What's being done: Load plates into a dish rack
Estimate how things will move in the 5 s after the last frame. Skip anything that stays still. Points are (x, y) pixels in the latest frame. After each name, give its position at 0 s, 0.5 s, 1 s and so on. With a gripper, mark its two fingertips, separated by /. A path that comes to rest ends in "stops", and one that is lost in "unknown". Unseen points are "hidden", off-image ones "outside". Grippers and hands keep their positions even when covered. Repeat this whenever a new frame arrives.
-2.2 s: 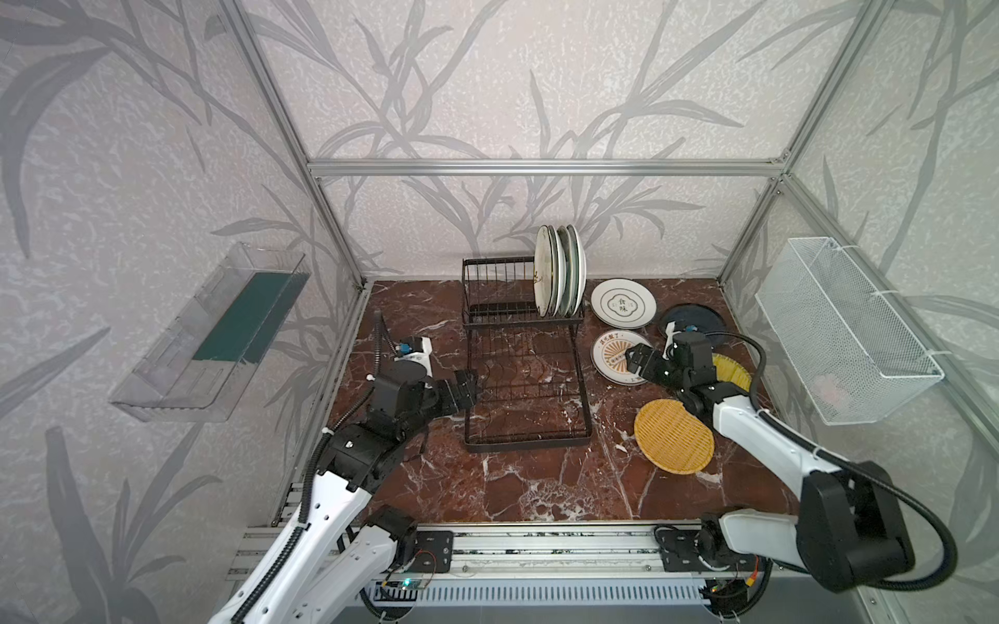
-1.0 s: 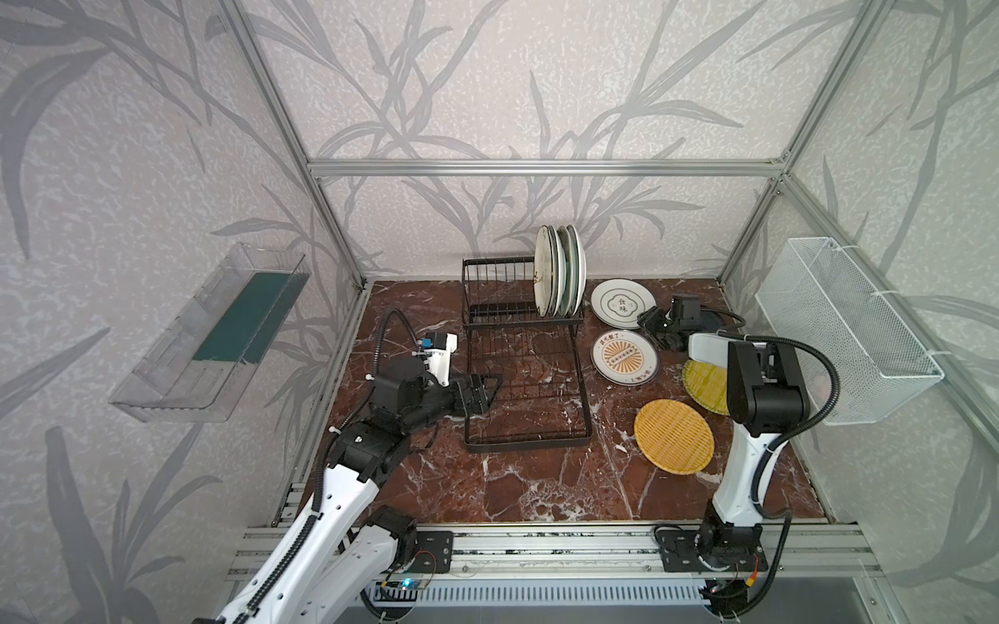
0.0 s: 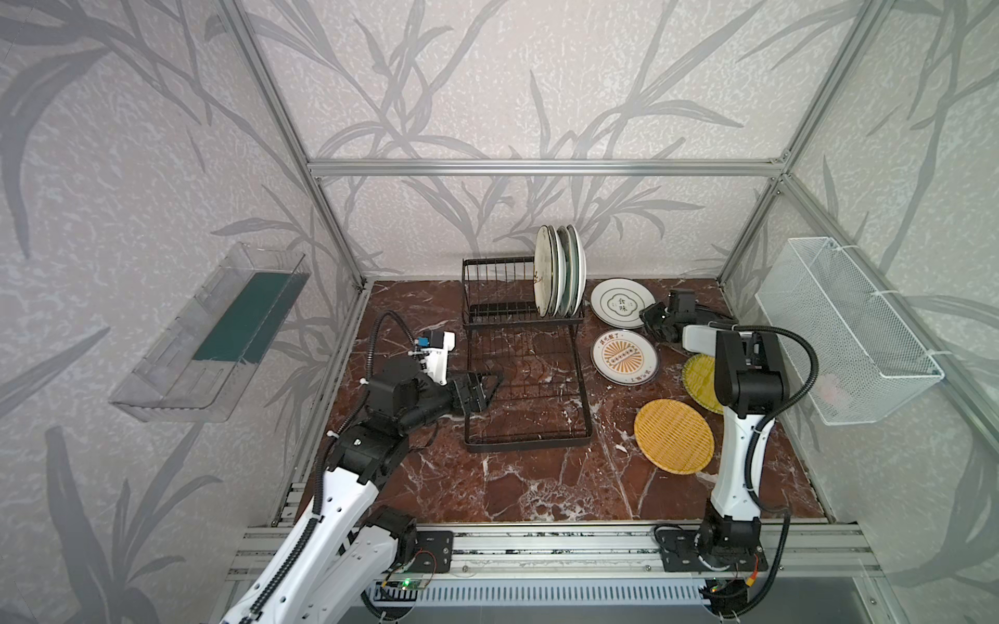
white plate with green emblem: (623, 303) (621, 301) (628, 299) (649, 295) (660, 317) (656, 358) (652, 376) (648, 377) (644, 376) (637, 373) (585, 349)
robot's left gripper: (475, 373)/(503, 375) (473, 370)/(501, 373) (471, 371)/(498, 373) (469, 370)/(497, 371) (493, 373)/(520, 379) (560, 373)/(591, 408) (625, 379)/(636, 412) (645, 391)/(648, 408) (651, 409)/(652, 411) (642, 400)/(643, 402) (588, 376)/(589, 377)
robot's right gripper: (643, 311)/(648, 319) (643, 311)/(643, 312) (652, 307)/(652, 307) (676, 304)/(676, 305) (690, 332)/(691, 333) (692, 371)/(692, 372) (686, 384)/(687, 385) (680, 382)/(681, 383) (682, 385)/(683, 387) (668, 326)/(695, 352) (646, 332)/(669, 346)

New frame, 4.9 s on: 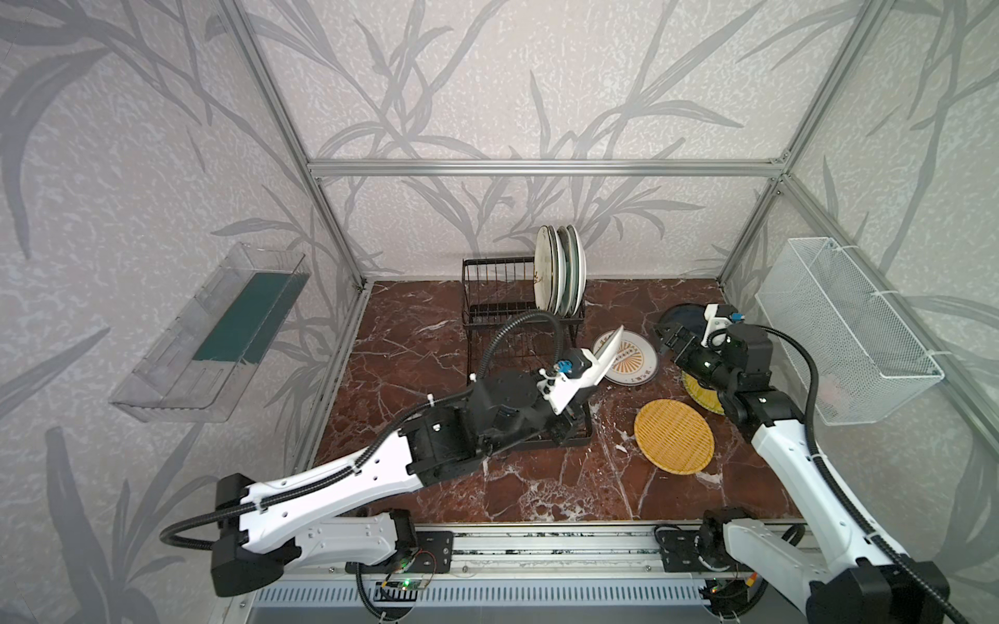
white plate with green emblem: (599, 365) (529, 282) (518, 257) (527, 255) (531, 256) (533, 260) (534, 268) stops
robot's left gripper: (600, 387)/(601, 389) (535, 295)/(537, 296) (541, 258)/(543, 259) (538, 240)/(539, 240) (543, 247)/(545, 247) (544, 252)/(546, 252) (546, 257)/(548, 257) (546, 260)/(548, 260) (544, 260)/(548, 260) (542, 258)/(551, 257) (535, 248)/(547, 248)
robot's right gripper: (651, 326)/(676, 344) (622, 353)/(643, 348) (605, 373)/(625, 360) (601, 378)/(620, 363) stops

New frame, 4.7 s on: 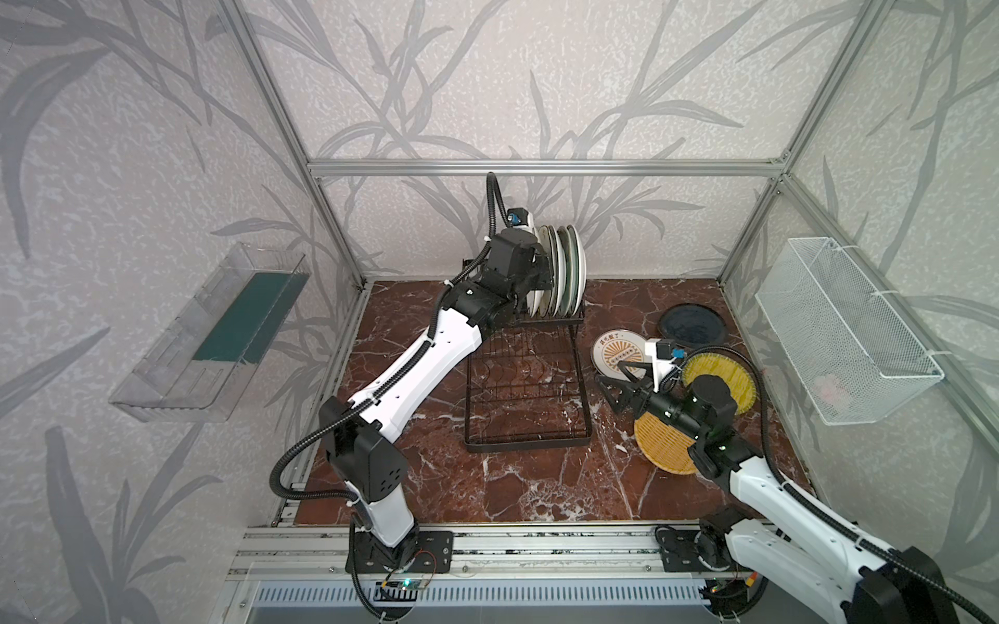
white plate with orange sunburst: (624, 357) (624, 357) (624, 357) (624, 357) (624, 357) (622, 357) (616, 354) (631, 351) (651, 351) (629, 376) (609, 385)
robot's left gripper: (539, 256)/(550, 256) (532, 245)/(545, 244) (502, 308)/(534, 314) (520, 373)/(543, 395) (522, 376)/(543, 399) (523, 376)/(543, 399) (520, 374)/(540, 399) (514, 373)/(537, 395) (507, 367)/(532, 386) (545, 387)/(573, 417) (593, 396)/(607, 431)
robot's right gripper: (596, 379)/(616, 365) (596, 379)/(617, 365) (603, 374)/(628, 366) (641, 371)/(665, 387) (644, 354)/(661, 368) (641, 355)/(651, 365) (642, 362)/(644, 364) (660, 348)/(660, 349) (686, 363)/(686, 364) (664, 381)/(665, 382) (642, 389)/(643, 390)

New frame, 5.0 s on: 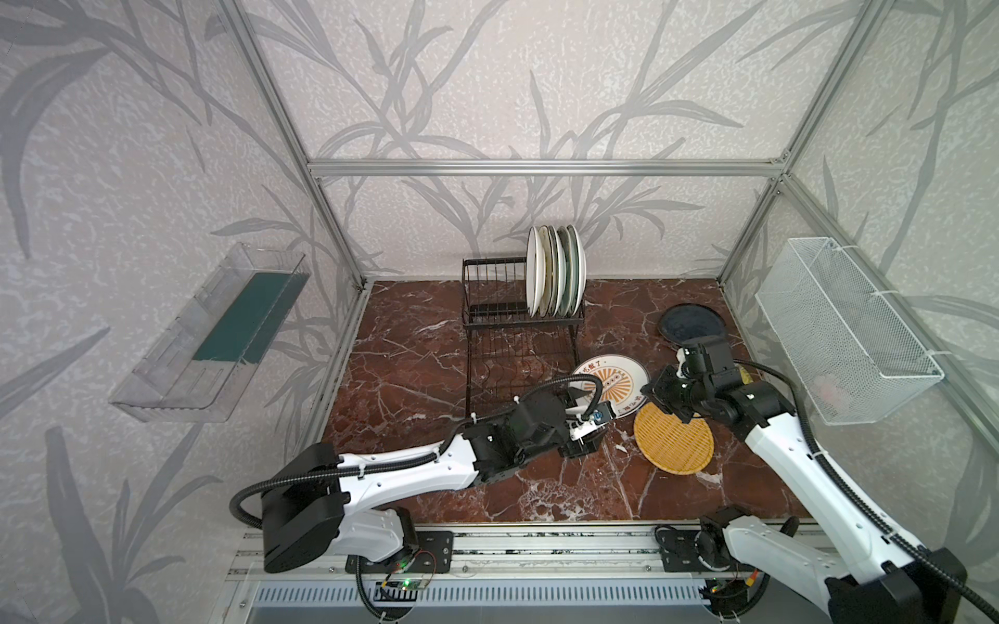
white plate with orange sunburst: (609, 385) (608, 388) (608, 391) (600, 393) (582, 392) (534, 325) (510, 266) (513, 254) (518, 260) (521, 266) (523, 273)
robot's left gripper: (594, 396)/(607, 431) (611, 413)/(617, 433) (620, 411)/(622, 417) (622, 418)/(622, 418) (588, 418)/(589, 419) (525, 339)/(526, 339) (523, 255)/(524, 255) (520, 240)/(521, 240) (527, 245)/(528, 245) (528, 249)/(529, 249) (528, 258)/(528, 258)
robot's right gripper: (642, 389)/(643, 390) (640, 388)/(640, 388) (639, 388)/(640, 389) (624, 366)/(642, 384) (623, 335)/(643, 352) (619, 352)/(636, 354) (609, 373)/(622, 362) (603, 394)/(614, 368) stops

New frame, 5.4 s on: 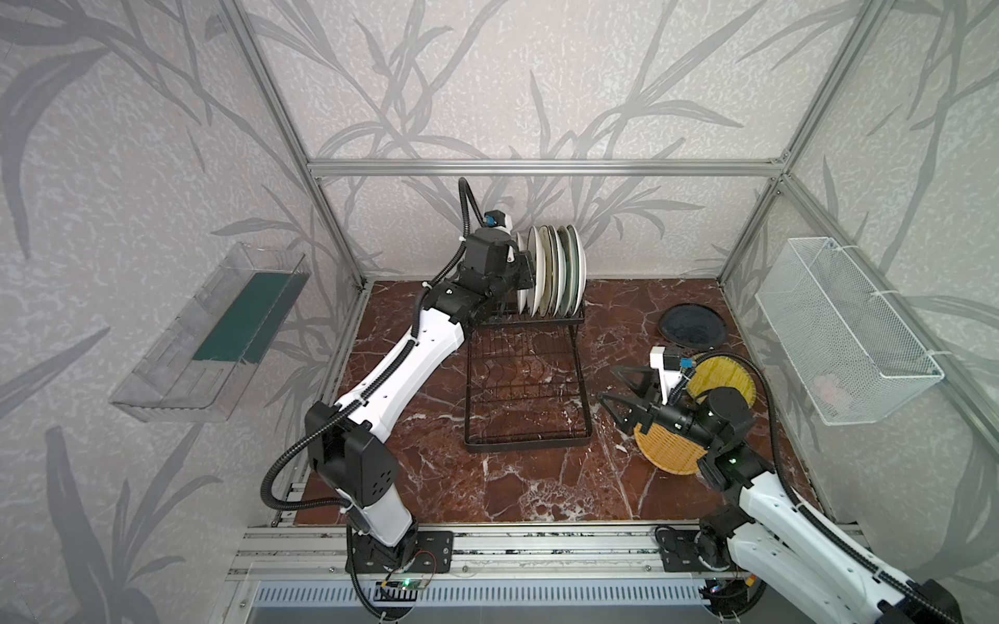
orange woven plate: (674, 437) (674, 437) (674, 437) (674, 437) (674, 437) (674, 437) (669, 433) (656, 423) (644, 414) (642, 404) (646, 395)
robot's left gripper: (528, 258)/(529, 258) (526, 257)/(532, 256) (521, 252)/(531, 250) (495, 244)/(517, 239) (466, 330)/(502, 339) (493, 385)/(520, 394) (494, 384)/(518, 397) (492, 380)/(516, 389) (492, 377)/(515, 385) stops
robot's right gripper: (598, 395)/(611, 371) (597, 396)/(611, 372) (597, 396)/(611, 373) (597, 395)/(611, 373) (612, 390)/(630, 381) (680, 394)/(707, 420) (697, 421)/(721, 456) (672, 414)/(692, 445) (661, 415)/(669, 429) (663, 422)/(665, 426) (673, 403)/(674, 405)

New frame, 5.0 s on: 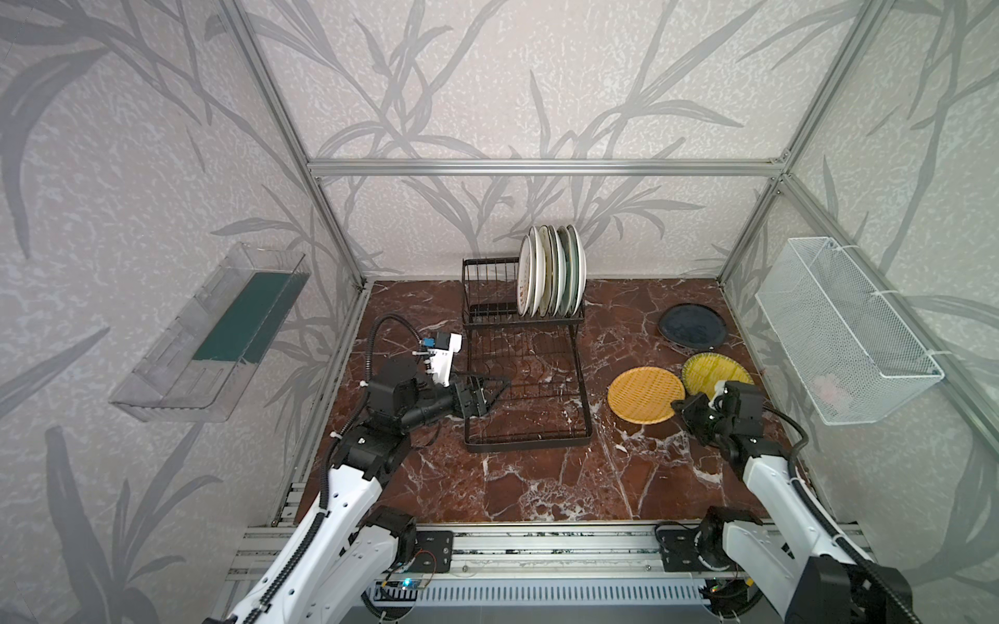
orange woven plate: (646, 395) (645, 381) (621, 373) (613, 371) (612, 373) (610, 376) (604, 383) (578, 385) (513, 326) (492, 288) (503, 265)
robot's left gripper: (485, 376)/(509, 381) (486, 371)/(511, 375) (544, 377)/(575, 405) (606, 389)/(623, 421) (610, 395)/(618, 413) (614, 393)/(618, 403) (618, 402)/(618, 404) (581, 407)/(582, 409) (506, 350)/(507, 351) (508, 277)/(509, 278) (514, 257)/(515, 257)
robot's right gripper: (673, 403)/(674, 405) (682, 369)/(684, 371) (650, 370)/(652, 371) (642, 370)/(644, 372) (640, 371)/(642, 372) (639, 372)/(640, 373) (628, 358)/(643, 375) (621, 331)/(643, 352) (618, 329)/(636, 334) (614, 355)/(624, 345) (621, 373)/(631, 347)

